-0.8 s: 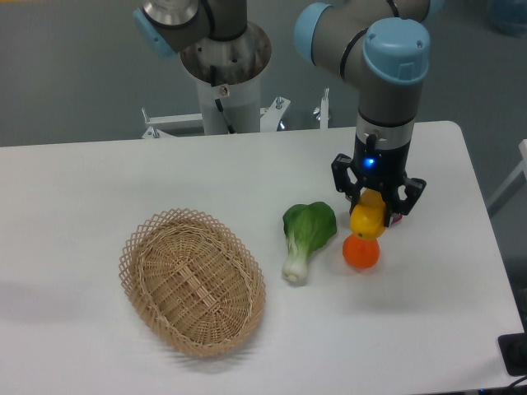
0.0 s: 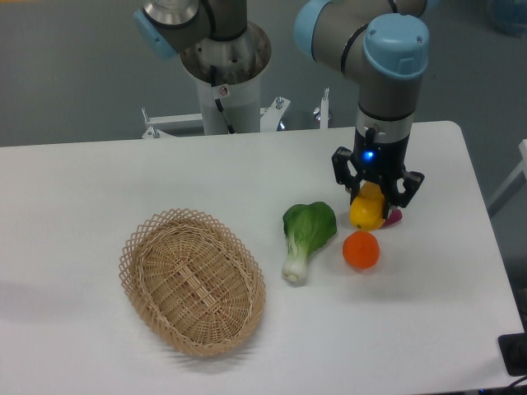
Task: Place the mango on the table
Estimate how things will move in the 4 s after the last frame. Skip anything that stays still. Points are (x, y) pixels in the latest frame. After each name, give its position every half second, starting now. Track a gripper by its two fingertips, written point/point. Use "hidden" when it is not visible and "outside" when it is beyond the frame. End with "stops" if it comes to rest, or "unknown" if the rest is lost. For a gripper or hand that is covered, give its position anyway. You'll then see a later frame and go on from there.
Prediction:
yellow mango: (368, 205) (358, 192) (352, 185) (349, 182) (346, 179) (343, 181) stops
gripper: (387, 215)/(356, 203) (371, 198)/(345, 184) (363, 193)/(343, 177) (352, 188)/(337, 169) (349, 192)/(334, 173) (345, 192)/(330, 174) (348, 194)/(330, 171) (373, 200)/(345, 172) (405, 199)/(365, 174)

